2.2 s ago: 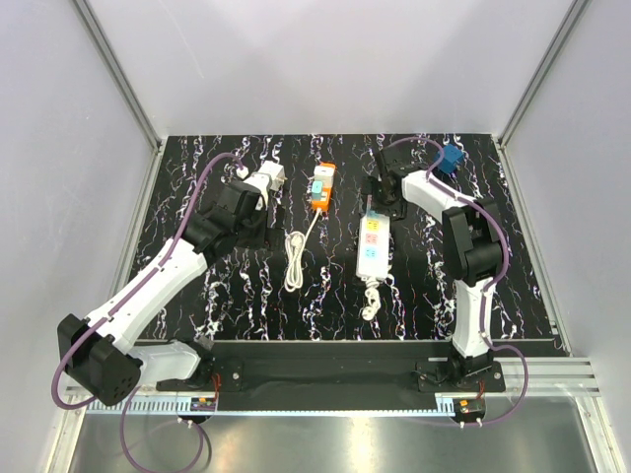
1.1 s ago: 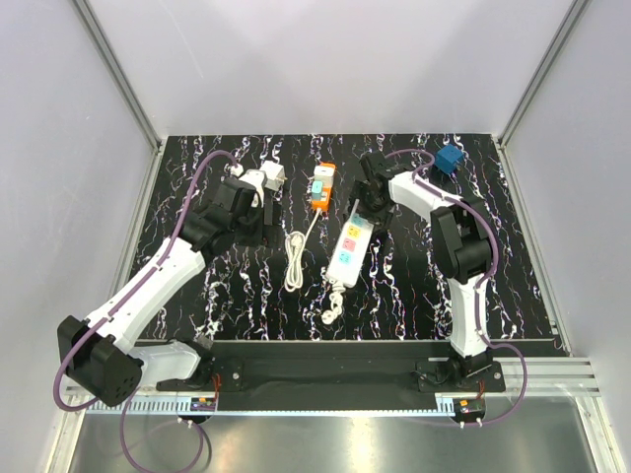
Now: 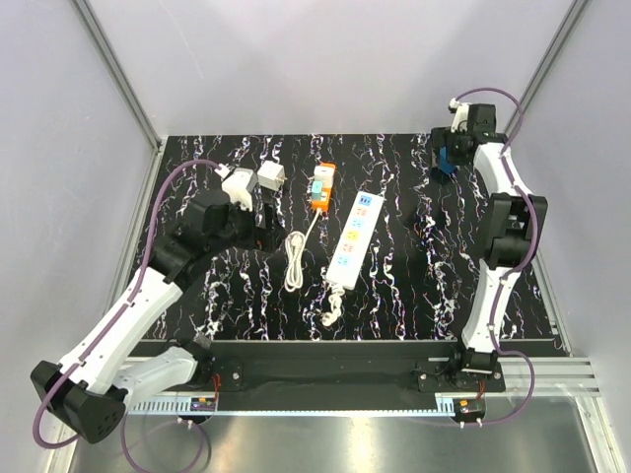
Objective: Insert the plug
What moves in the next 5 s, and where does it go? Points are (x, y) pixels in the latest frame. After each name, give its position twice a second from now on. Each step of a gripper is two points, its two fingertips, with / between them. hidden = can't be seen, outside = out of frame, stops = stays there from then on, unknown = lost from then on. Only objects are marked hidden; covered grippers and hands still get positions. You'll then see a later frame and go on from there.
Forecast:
blue cube plug: (449, 159) (449, 159) (448, 159) (444, 160) (380, 146) (350, 155) (337, 172) (328, 186) (328, 187) (328, 189) (333, 193)
robot's left gripper: (255, 225)/(287, 232) (258, 226)/(289, 233) (257, 228)/(289, 233) (255, 228)/(287, 233) (256, 221)/(281, 212) (263, 204)/(277, 192) (285, 191)/(292, 180) (309, 187)/(317, 178) (318, 192)/(325, 184) (327, 191)/(329, 181) (330, 194)/(331, 184)
robot's right gripper: (431, 160)/(459, 158) (433, 155)/(459, 146) (437, 159)/(462, 149) (443, 162)/(458, 156) (389, 161)/(405, 146) (363, 167)/(378, 151) (340, 182)/(349, 173) (333, 193)/(341, 186) (328, 197)/(335, 190) (332, 196)/(340, 189) (330, 200)/(346, 187)

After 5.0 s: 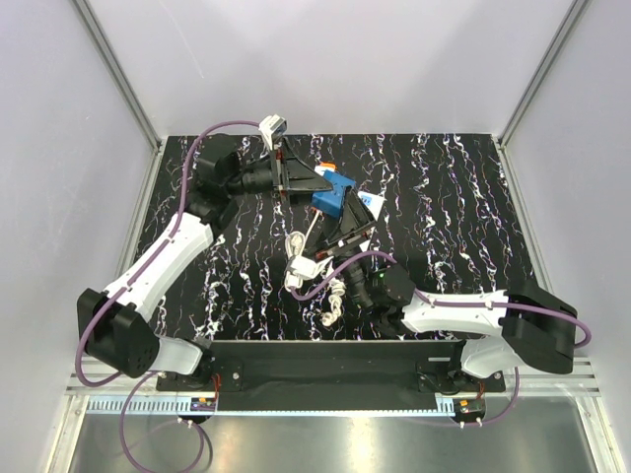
blue cube plug: (333, 193) (319, 180) (309, 188) (307, 204) (310, 211) (314, 210) (315, 207) (314, 209) (329, 203) (337, 205) (338, 205)
robot's left gripper: (330, 194)/(331, 184) (310, 165)/(312, 160) (304, 187)/(309, 192) (303, 193)/(304, 205) (307, 200)/(305, 213) (310, 201)/(306, 215) (307, 192)/(317, 203) (309, 197)/(320, 215) (329, 195)/(332, 216) (340, 194)/(341, 215) (341, 194)/(341, 214)
robot's right gripper: (330, 200)/(346, 187) (342, 222)/(366, 196) (318, 221)/(348, 186) (312, 218)/(328, 199) (321, 217)/(337, 198) (319, 216)/(329, 203) (348, 203)/(374, 202) (374, 212)/(394, 220) (376, 195)/(388, 202) (373, 199)/(384, 205) (364, 203)/(371, 206)

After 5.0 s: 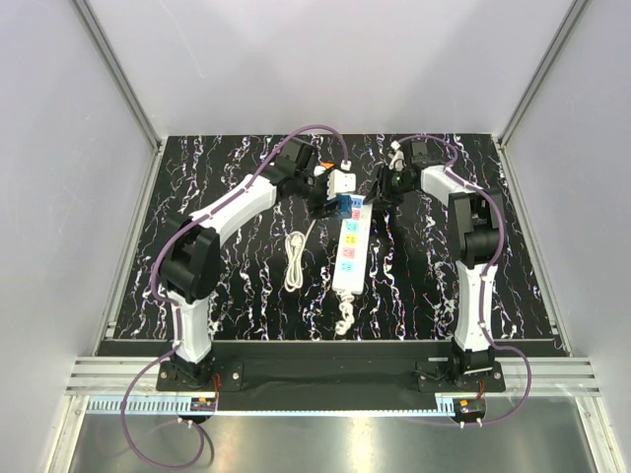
blue cube plug: (338, 205) (339, 210) (340, 215) (342, 216) (344, 213) (343, 205) (344, 209) (343, 211) (342, 212) (343, 214) (344, 217)
robot's left gripper: (341, 194)/(341, 214) (340, 205)/(340, 223) (342, 204)/(342, 221) (348, 206)/(348, 224) (347, 203)/(348, 221) (347, 194)/(348, 212) (347, 198)/(349, 216) (348, 200)/(348, 217) (346, 203)/(346, 221) stops
robot's right gripper: (365, 202)/(372, 205) (355, 208)/(362, 210) (355, 191)/(376, 198) (376, 186)/(399, 198) (378, 185)/(401, 197) stops

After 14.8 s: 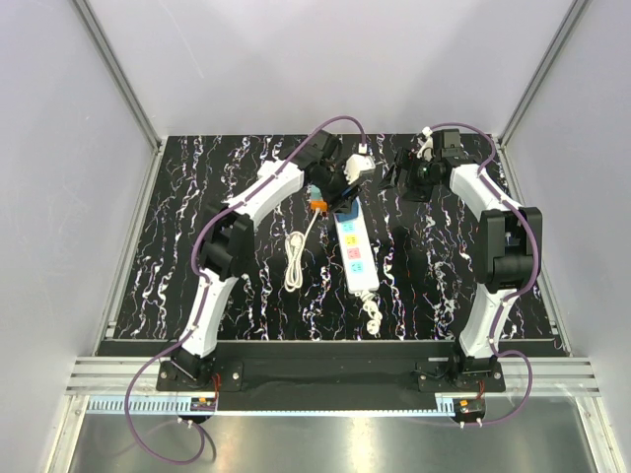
robot's left gripper: (345, 196)/(350, 212) (347, 196)/(352, 212) (349, 196)/(354, 212) (350, 196)/(354, 212) (351, 193)/(355, 210) (348, 194)/(353, 209) (348, 194)/(352, 209) (346, 194)/(352, 209) (321, 197)/(334, 220) (303, 169)/(326, 190) (290, 173)/(316, 179)
robot's right gripper: (380, 186)/(402, 197) (374, 182)/(388, 193) (358, 188)/(372, 199) (354, 201)/(362, 206) (357, 200)/(363, 204) (360, 201)/(376, 210) (366, 196)/(378, 203) (349, 196)/(359, 201) (348, 194)/(356, 197) (343, 194)/(350, 195) (343, 194)/(350, 194)

